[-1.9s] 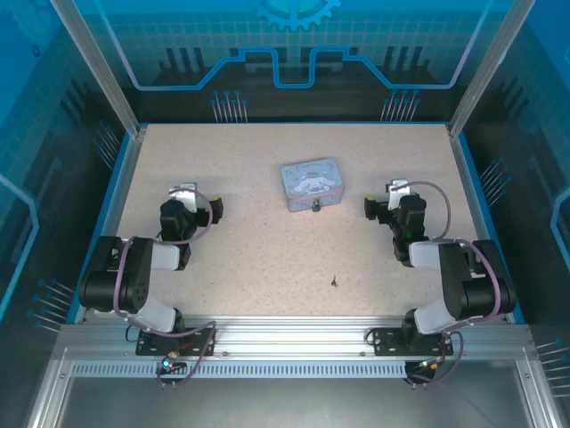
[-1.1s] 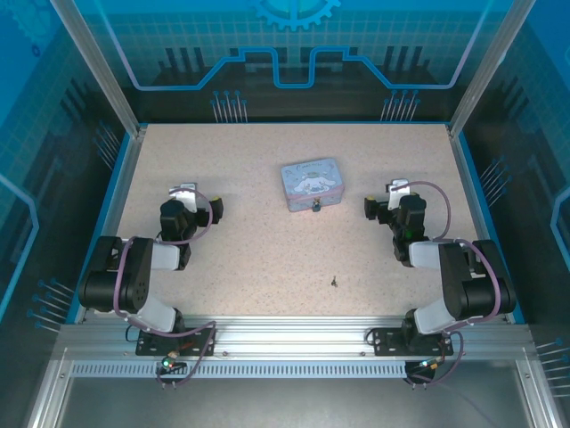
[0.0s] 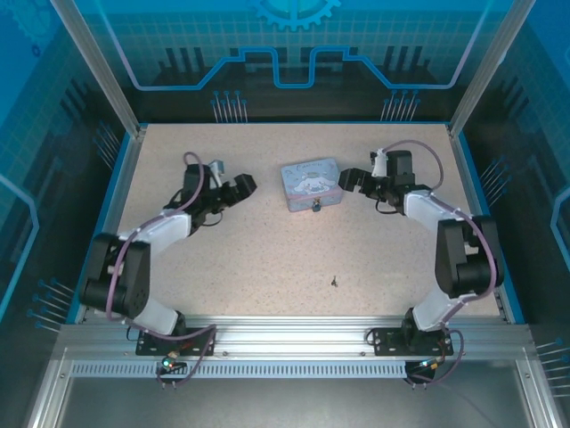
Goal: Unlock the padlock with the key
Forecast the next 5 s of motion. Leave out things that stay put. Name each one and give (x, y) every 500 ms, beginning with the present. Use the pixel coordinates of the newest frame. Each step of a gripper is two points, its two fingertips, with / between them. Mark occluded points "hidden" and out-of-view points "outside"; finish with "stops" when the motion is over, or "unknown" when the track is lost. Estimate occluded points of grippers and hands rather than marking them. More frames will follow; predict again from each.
light blue cartoon tin box: (313, 185) (313, 185) (302, 200) (295, 210) (293, 212) (291, 214) stops
small blue padlock: (316, 206) (316, 206) (299, 220) (289, 230) (287, 233) (284, 236) stops
small metal key: (334, 282) (334, 282) (334, 282) (334, 282) (334, 282) (334, 282) (334, 282) (334, 282) (334, 282) (318, 256) (290, 212)
robot's left gripper: (233, 196)/(254, 184) (278, 190)/(296, 177) (278, 191)/(297, 179) (264, 207)/(284, 195) (245, 191)/(268, 183) (235, 203)/(258, 197) (232, 208)/(255, 202) (230, 208)/(253, 201) (231, 208)/(253, 201) (233, 206)/(254, 200) (256, 206)/(267, 202)
robot's right gripper: (341, 179)/(363, 186) (322, 173)/(340, 181) (313, 187)/(331, 193) (298, 224)/(319, 225) (325, 232)/(348, 233) (331, 280)/(348, 281) (327, 282)/(341, 282) (332, 284)/(341, 284) (335, 282)/(336, 282) (321, 262)/(321, 262) (294, 216)/(294, 216)

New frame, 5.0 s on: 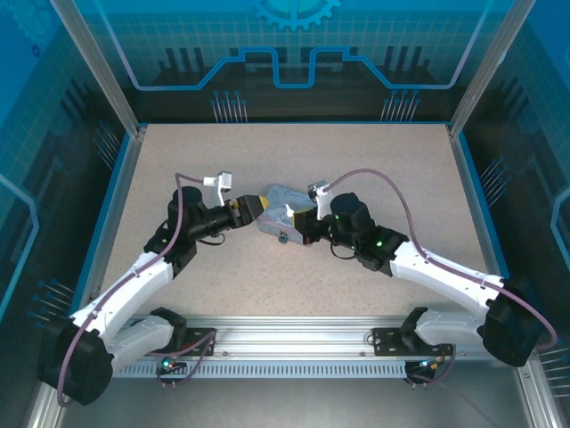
small metal key: (290, 212) (277, 205) (275, 205) (275, 205) (276, 201) (280, 191) (285, 185) stops
robot's left gripper: (257, 205)/(267, 202) (273, 195)/(279, 194) (276, 195)/(278, 195) (275, 194)/(278, 194) (277, 194)/(277, 194) (280, 174)/(281, 174) (288, 174)/(288, 174) stops
robot's right gripper: (294, 215)/(294, 215) (279, 204)/(279, 203) (279, 204)/(279, 204) (279, 207)/(279, 207) (279, 209)/(282, 206) (308, 201)/(314, 189) (291, 194)/(292, 184) (285, 190)/(286, 184) stops

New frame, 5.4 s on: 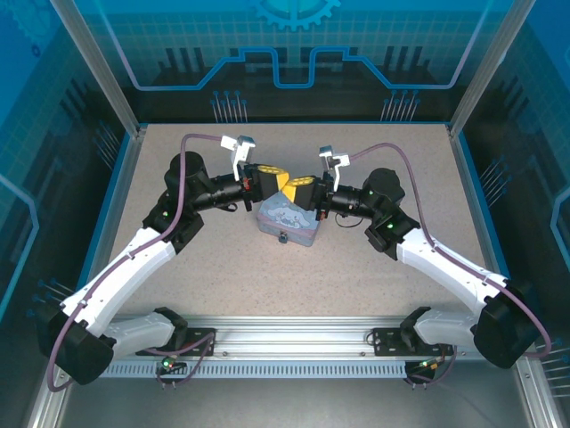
small blue padlock: (283, 238) (283, 238) (283, 238) (283, 238) (283, 238) (283, 238) (284, 237) (285, 236) (289, 232) (291, 230) (293, 229)
small metal key: (284, 186) (291, 192) (297, 198) (301, 204) (295, 204) (292, 204) stops
robot's left gripper: (288, 175)/(288, 175) (287, 173)/(288, 175) (262, 168)/(273, 174) (259, 231)/(276, 235) (265, 236)/(281, 240) (267, 236)/(282, 240) (272, 239)/(286, 243) (279, 235)/(291, 241) (284, 232)/(295, 238) (290, 234)/(298, 239) (292, 232)/(301, 236)
robot's right gripper: (284, 188)/(284, 188) (286, 189)/(286, 189) (299, 199)/(299, 199) (304, 211)/(304, 211) (295, 205)/(296, 205) stops

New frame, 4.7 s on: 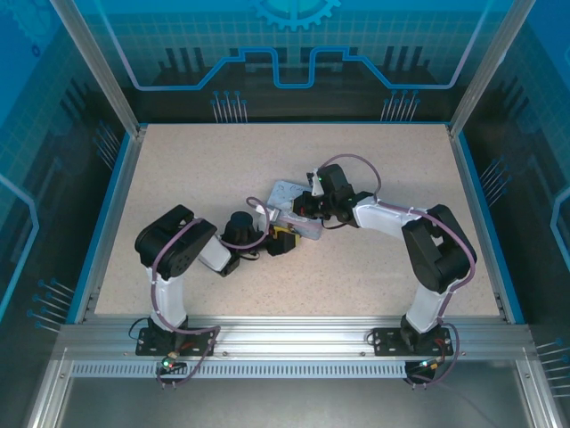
small blue padlock: (292, 230) (294, 228) (296, 225) (297, 225) (297, 224) (298, 223) (298, 221) (298, 220) stops
small metal key: (290, 204) (290, 204) (291, 205) (299, 212) (319, 233) (315, 238) (312, 236) (308, 233) (306, 231) (305, 228) (307, 225)
robot's left gripper: (291, 234)/(299, 238) (293, 230)/(302, 234) (294, 227)/(301, 229) (292, 227)/(297, 228) (293, 225)/(297, 224) (293, 227)/(296, 225) (294, 224)/(297, 222) stops
robot's right gripper: (294, 209)/(294, 209) (294, 209)/(294, 209) (294, 209)/(294, 209) (300, 212)/(300, 212) (324, 242)/(324, 242) (313, 246)/(314, 246) (310, 242)/(310, 241) (308, 236)/(309, 236) (307, 234)/(307, 233) stops

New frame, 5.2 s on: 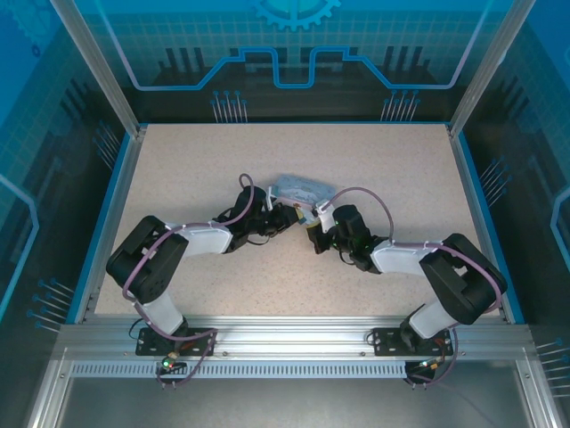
small blue padlock: (300, 215) (300, 214) (300, 214) (300, 215) (299, 215) (298, 216) (297, 220) stops
small metal key: (307, 224) (308, 222) (308, 222) (308, 221) (307, 221) (304, 221) (301, 226) (301, 233) stops
robot's left gripper: (297, 220)/(300, 218) (297, 217)/(300, 216) (297, 218)/(299, 216) (297, 217)/(299, 216) (297, 218)/(299, 217) (294, 222)/(298, 219) (286, 235)/(297, 226) (287, 233)/(295, 225) (290, 236)/(298, 229) (295, 232)/(300, 227) (295, 233)/(301, 226)
robot's right gripper: (308, 228)/(309, 227) (308, 225)/(308, 225) (307, 225)/(307, 225) (308, 223)/(308, 223) (305, 221)/(306, 221) (302, 226)/(302, 226) (301, 228)/(301, 228) (302, 236)/(302, 236) stops

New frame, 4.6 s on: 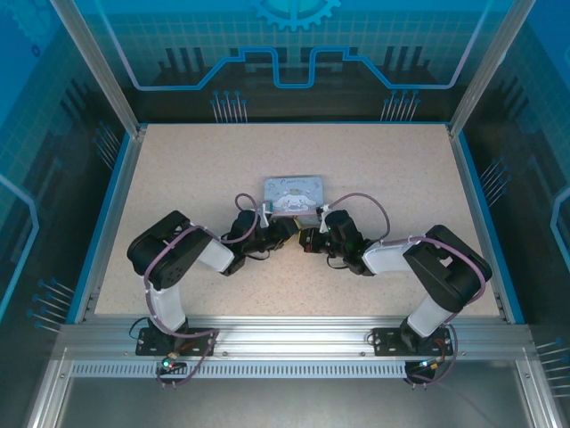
robot's right gripper: (299, 236)/(299, 236) (298, 236)/(298, 236) (298, 232)/(298, 232) (297, 233)/(301, 233) (310, 229)/(325, 228) (313, 241)/(327, 227) (310, 245)/(316, 228) (304, 240)/(306, 229) (299, 233)/(300, 229) (300, 231)/(300, 231) (301, 233)/(305, 227)

